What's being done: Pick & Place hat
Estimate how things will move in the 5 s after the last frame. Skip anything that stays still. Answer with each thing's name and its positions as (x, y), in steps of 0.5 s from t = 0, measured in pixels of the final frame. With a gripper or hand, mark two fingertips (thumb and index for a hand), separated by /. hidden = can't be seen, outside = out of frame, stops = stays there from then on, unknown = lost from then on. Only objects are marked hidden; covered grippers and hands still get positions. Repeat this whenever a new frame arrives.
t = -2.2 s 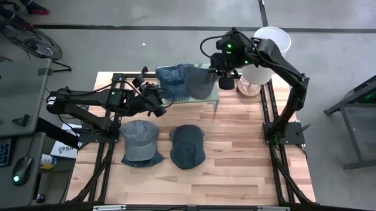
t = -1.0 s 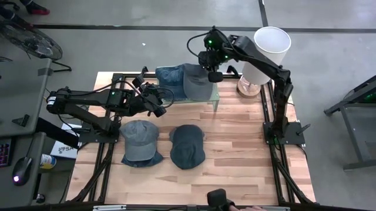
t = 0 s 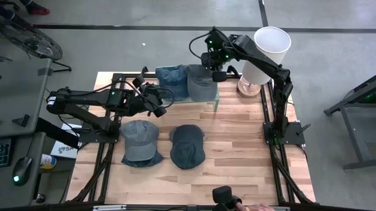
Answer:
robot's left gripper: (159, 86)/(164, 93) (159, 86)/(164, 93) (159, 86)/(164, 93) (159, 86)/(164, 93) (159, 86)/(164, 93) (159, 86)/(164, 93) (150, 94)/(154, 101) (143, 108)/(147, 114) (156, 113)/(159, 119) (174, 143)/(173, 150) (169, 160)/(174, 165)
robot's right gripper: (209, 66)/(209, 64) (212, 66)/(212, 64) (206, 67)/(205, 65) (205, 68)/(205, 66) (206, 66)/(206, 58) (207, 66)/(207, 57) (211, 69)/(212, 60) (215, 88)/(215, 79) (216, 107)/(214, 97) (225, 99)/(224, 90) (234, 96)/(233, 86)

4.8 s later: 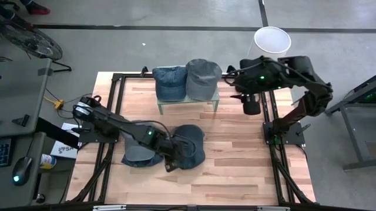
dark teal baseball cap: (187, 147) (187, 147) (187, 147) (187, 147) (187, 147) (188, 148) (186, 149) (178, 150) (180, 130) (184, 105) (187, 94)
gray baseball cap: (187, 145) (187, 145) (187, 145) (187, 145) (187, 145) (187, 146) (185, 148) (180, 155) stops
robot's left gripper: (173, 154)/(175, 161) (169, 158)/(176, 159) (169, 159)/(175, 159) (170, 158)/(176, 157) (171, 158)/(175, 157) (174, 157)/(174, 157) (177, 158)/(177, 158) (176, 146)/(176, 146) (179, 123)/(179, 123) (183, 93)/(183, 93) (191, 81)/(191, 81)
robot's right gripper: (231, 97)/(230, 87) (235, 96)/(234, 86) (235, 96)/(234, 86) (235, 96)/(234, 86) (235, 96)/(234, 86) (235, 96)/(234, 86) (235, 96)/(234, 86) (235, 97)/(233, 87) (228, 105)/(225, 95) (211, 103)/(208, 93) (204, 97)/(202, 86)

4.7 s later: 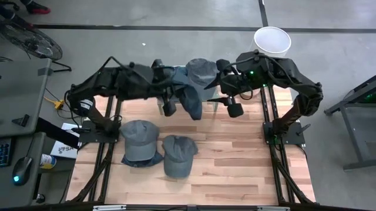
dark teal baseball cap: (186, 95) (188, 94) (190, 93) (193, 93) (196, 92) (199, 92) (200, 78) (201, 60) (200, 57) (199, 57) (198, 61)
robot's left gripper: (187, 85)/(187, 85) (191, 81)/(191, 81) (194, 80)/(194, 80) (194, 78)/(194, 79) (192, 67)/(195, 77) (187, 59)/(192, 72) (181, 52)/(189, 60) (185, 55)/(193, 61) (193, 55)/(202, 60) (195, 55)/(201, 57) (199, 56)/(199, 56)
robot's right gripper: (206, 101)/(203, 90) (203, 97)/(201, 87) (202, 95)/(201, 92) (201, 95)/(201, 95) (203, 92)/(203, 92) (204, 87)/(204, 87) (211, 58)/(211, 58) (213, 48)/(213, 48) (213, 48)/(213, 48) (211, 50)/(211, 50) (210, 53)/(210, 53)

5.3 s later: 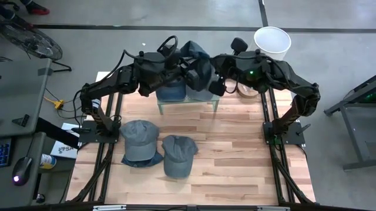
dark teal baseball cap: (195, 65) (193, 70) (183, 75) (177, 90) (166, 103) (166, 114) (166, 121) (165, 125) (166, 127) (167, 128) (171, 122)
robot's left gripper: (199, 56)/(199, 57) (199, 59)/(199, 59) (190, 62)/(190, 62) (177, 75)/(177, 75) (167, 91)/(167, 91) (166, 103)/(166, 103) (166, 113)/(166, 113) (166, 118)/(166, 118) (167, 118)/(167, 118) (168, 115)/(168, 115) (171, 109)/(170, 113)
robot's right gripper: (208, 60)/(208, 60) (204, 69)/(205, 66) (212, 69)/(216, 58) (217, 74)/(220, 63) (216, 74)/(218, 64) (198, 94)/(196, 84) (185, 102)/(181, 91) (177, 110)/(172, 100) (176, 119)/(171, 110) (178, 113)/(178, 113) (183, 109)/(183, 108)

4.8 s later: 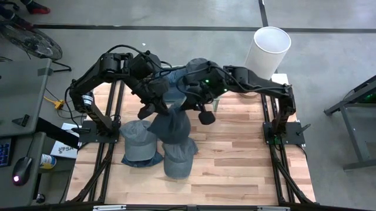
dark teal baseball cap: (170, 124) (172, 120) (175, 116) (178, 113) (184, 109) (186, 105) (188, 102) (189, 100) (186, 97) (176, 85) (171, 84)
robot's left gripper: (168, 113)/(168, 115) (175, 102)/(174, 109) (175, 96)/(174, 104) (173, 94)/(173, 103) (173, 95)/(172, 105) (179, 82)/(180, 98) (179, 78)/(181, 93) (179, 80)/(180, 84) (179, 78)/(179, 79) (172, 76)/(172, 76) (162, 71)/(162, 71)
robot's right gripper: (181, 110)/(181, 110) (184, 108)/(184, 108) (185, 106)/(185, 106) (185, 105)/(185, 105) (191, 99)/(191, 99) (194, 94)/(194, 94) (193, 90)/(193, 90) (193, 88)/(193, 88) (193, 88)/(193, 87) (193, 91)/(195, 83) (196, 88)/(199, 79)

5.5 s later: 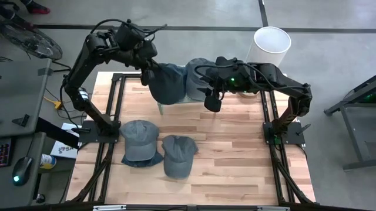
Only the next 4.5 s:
dark teal baseball cap: (167, 84) (167, 83) (169, 83) (168, 81) (168, 79) (168, 78) stops
hand on the left: outside outside outside outside outside outside outside (124, 210)/(129, 206) (125, 209)/(132, 202) (126, 209)/(130, 196)
robot's left gripper: (160, 68)/(160, 68) (161, 68)/(161, 68) (164, 69)/(164, 69) (164, 64)/(164, 64) (164, 61)/(164, 61) (166, 61)/(166, 61) (167, 61)/(167, 61) (169, 57)/(169, 57) (169, 58)/(169, 58) (168, 55)/(171, 62)

